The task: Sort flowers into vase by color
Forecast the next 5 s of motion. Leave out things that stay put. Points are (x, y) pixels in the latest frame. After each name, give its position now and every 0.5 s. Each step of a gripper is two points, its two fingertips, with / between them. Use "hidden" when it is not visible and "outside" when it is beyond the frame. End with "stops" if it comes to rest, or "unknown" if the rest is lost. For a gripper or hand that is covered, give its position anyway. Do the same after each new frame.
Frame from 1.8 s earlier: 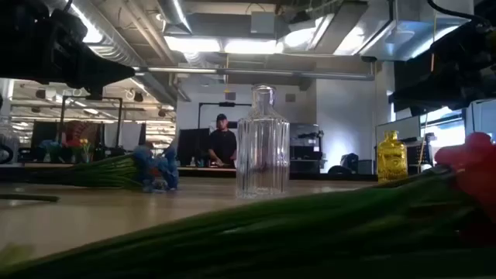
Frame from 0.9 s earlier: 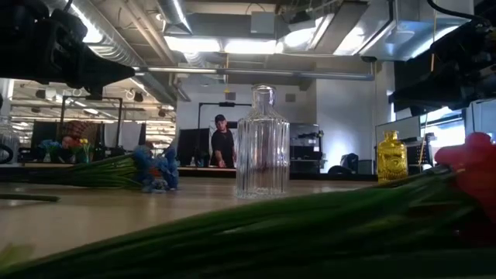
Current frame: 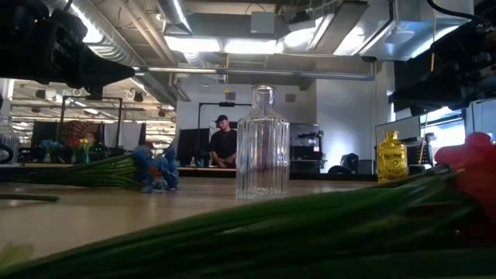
red flower bunch: hidden hidden hidden hidden hidden hidden hidden hidden (368, 124) (292, 37) (252, 14)
white and blue tulip: hidden hidden hidden hidden hidden hidden hidden hidden (391, 128) (328, 168) (312, 179)
robot's left gripper: (133, 72)/(133, 72) (133, 72)/(133, 72) (133, 72)/(133, 72) (133, 72)/(133, 72) (133, 72)/(133, 72) (133, 72)/(133, 72) (133, 73)/(133, 73) (133, 72)/(133, 72) (133, 73)/(133, 73) (134, 72)/(134, 72) outside
robot's right gripper: (395, 98)/(395, 98) (391, 95)/(390, 95) (401, 44)/(401, 44) (383, 106)/(383, 106) (494, 149)/outside (476, 157)/outside outside (491, 196)/(494, 191) (394, 141)/(394, 141) (279, 18)/(279, 19) (245, 5)/(245, 5)

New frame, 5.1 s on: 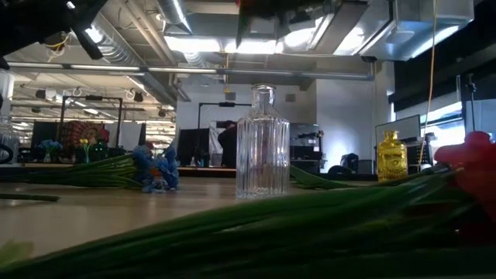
red flower bunch: (246, 14) (251, 39) (246, 50) (250, 64) (245, 81) (242, 95) stops
white and blue tulip: (312, 180) (312, 180) (312, 180) (312, 180) (312, 180) (312, 180) (312, 180) (326, 180) (400, 171) hidden hidden
robot's left gripper: outside (119, 5)/(119, 5) (127, 20)/(127, 20) (156, 60)/(156, 60) (157, 54)/(164, 48) (176, 39)/(180, 33) (178, 33)/(181, 26) (181, 34)/(185, 27) (185, 16)/(189, 7) outside outside
robot's right gripper: (245, 17)/(245, 17) (250, 45)/(250, 45) (247, 56)/(247, 56) (250, 67)/(252, 68) (263, 65)/(270, 71) (308, 90)/(311, 99) (291, 153)/(300, 157) (309, 185)/(312, 184) (403, 159)/(403, 159) (492, 178)/(494, 168) (432, 62)/(468, 78)

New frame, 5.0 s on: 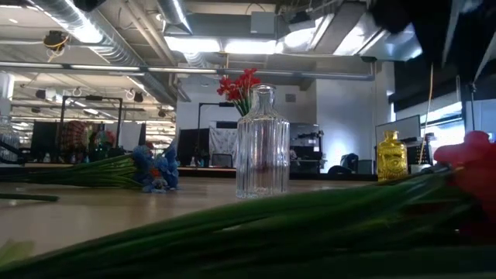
red flower bunch: (325, 225) (325, 225) (341, 236) (413, 257) (358, 130) (384, 40) (348, 129) (353, 176) (357, 184) (324, 126) (284, 55)
white and blue tulip: hidden hidden (368, 221) (368, 221) (291, 206) (221, 198) stops
robot's right gripper: (432, 62)/(468, 78) outside (315, 75)/(478, 165) outside (410, 156)/(419, 159) (357, 38)/(359, 40) (335, 114)/(336, 115) (317, 135)/(326, 140) (311, 157)/(332, 160) (317, 191)/(327, 190) (270, 79)/(270, 79)

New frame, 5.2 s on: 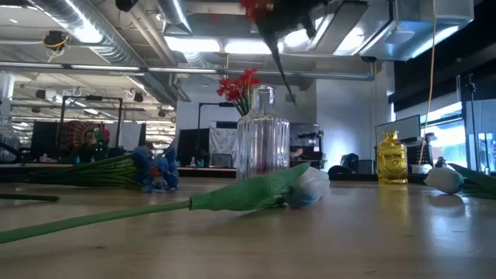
red flower bunch: (267, 26) (273, 25) (270, 39) (265, 53) (257, 79) (257, 87) stops
red flower bunch: (143, 174) (143, 174) (143, 174) (143, 174) (143, 174) (143, 174) (143, 174) (143, 174) (143, 174) (145, 168) (160, 121)
robot's left gripper: outside outside (177, 45)/(181, 41) (169, 74)/(174, 72) (165, 83)/(170, 81) (159, 91)/(164, 89) (143, 104)/(155, 102) (135, 135)/(147, 135) (132, 161)/(144, 162) (132, 175)/(139, 176) (170, 125)/(171, 125)
robot's right gripper: (262, 33)/(263, 33) (268, 30)/(268, 30) (265, 51)/(265, 51) (263, 66)/(264, 66) (259, 92)/(260, 92) (256, 98)/(263, 103) (261, 81)/(272, 89) (275, 54)/(286, 64) (295, 16)/(306, 29) (294, 18)/(305, 32) outside/(293, 15)

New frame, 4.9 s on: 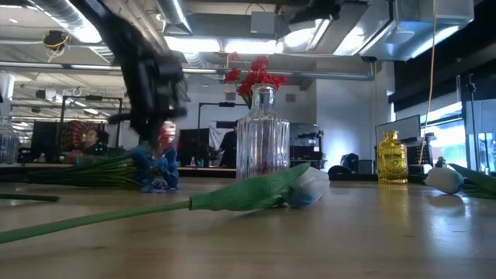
red flower bunch: (150, 147) (197, 16) hidden hidden hidden (271, 14) (279, 28) (280, 46) (275, 67) (273, 83) (274, 86)
robot's left gripper: (157, 147)/(157, 147) outside outside outside outside outside (188, 51)/(194, 42) (191, 85)/(198, 80) (190, 90)/(197, 86) (191, 83)/(197, 78) (139, 108)/(149, 104)
robot's right gripper: (288, 3)/(296, 20) outside outside outside outside outside (277, 43)/(277, 43) (272, 58)/(272, 59) (266, 82)/(266, 83) (263, 109)/(265, 110) (257, 98)/(268, 103)

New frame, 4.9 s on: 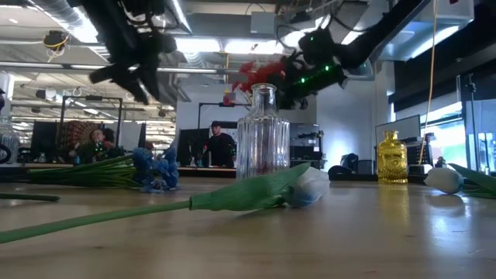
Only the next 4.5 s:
blue flower bunch: (116, 171) (116, 171) (116, 171) (119, 172) (134, 176) (143, 179) stops
green-stemmed tulip: hidden hidden hidden hidden hidden (191, 19) hidden hidden (353, 16) (387, 47)
robot's left gripper: (148, 104)/(157, 100) (116, 126)/(131, 124) (110, 152)/(128, 149) (119, 179)/(134, 176) (190, 123)/(191, 122) outside outside outside outside outside
robot's right gripper: (258, 104)/(267, 108) (266, 86)/(280, 94) (283, 78)/(296, 86) (299, 39)/(312, 50) (303, 21)/(311, 41) outside outside outside (347, 16)/(347, 17) (384, 41)/(384, 41)

